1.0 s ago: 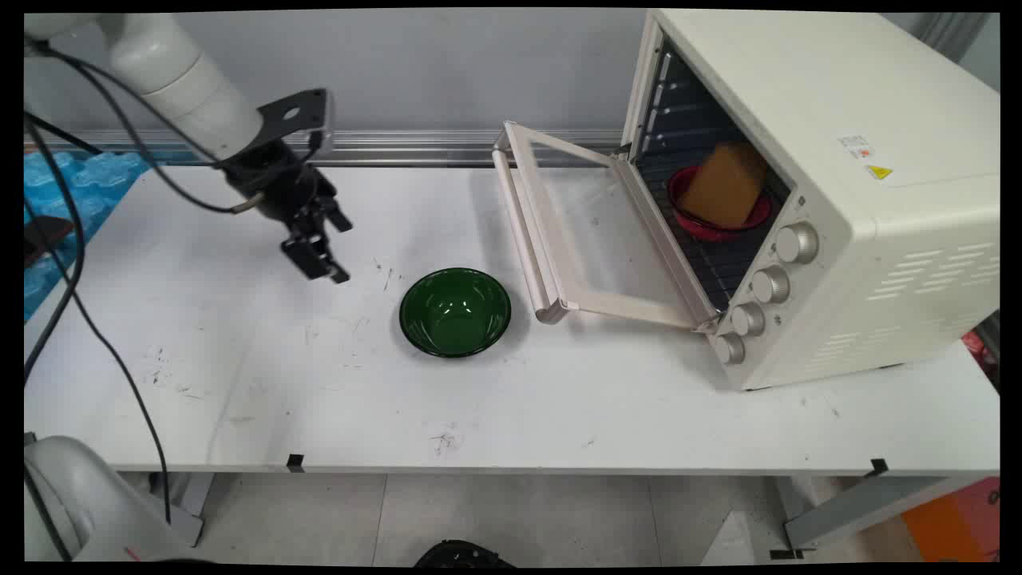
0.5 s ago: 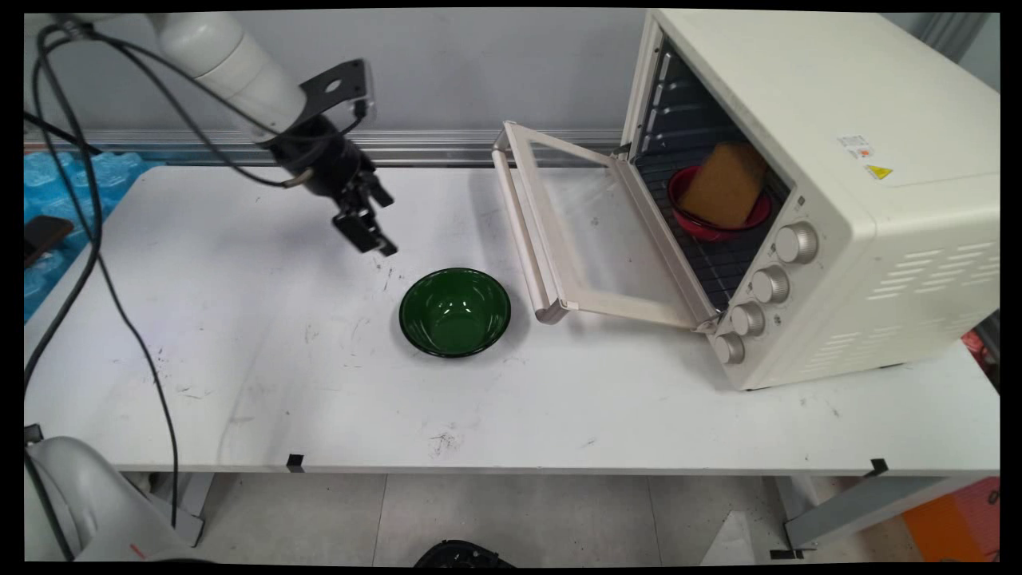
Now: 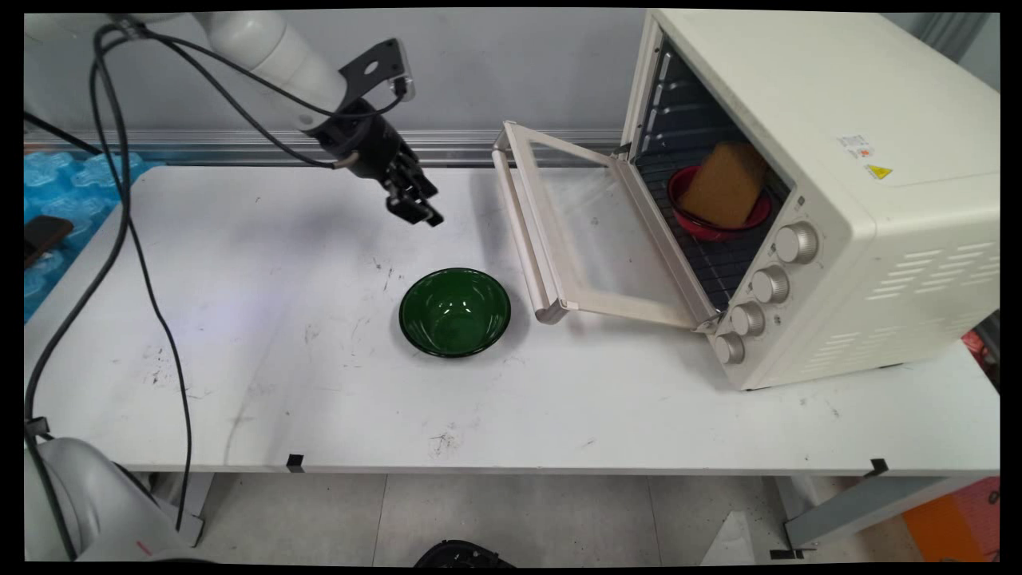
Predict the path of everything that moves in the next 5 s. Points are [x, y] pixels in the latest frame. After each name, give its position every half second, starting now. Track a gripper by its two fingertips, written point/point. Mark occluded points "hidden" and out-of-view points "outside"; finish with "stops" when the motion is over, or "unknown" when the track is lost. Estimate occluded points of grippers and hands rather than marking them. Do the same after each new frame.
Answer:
toaster oven glass door: [592, 227] [592, 227] [592, 227] [592, 227] [594, 224] [595, 221] [597, 218] [605, 208] [617, 197] [636, 185] [664, 172]
black robot gripper: [439, 220]/[434, 193] [450, 219]/[456, 209] [470, 225]/[477, 222] [484, 229]/[495, 227] [498, 227]/[509, 225] [511, 223]/[523, 221] [524, 219]/[536, 216] [534, 203]/[547, 200] [547, 184]/[558, 179] [565, 165]/[575, 160] [586, 149]/[596, 147]

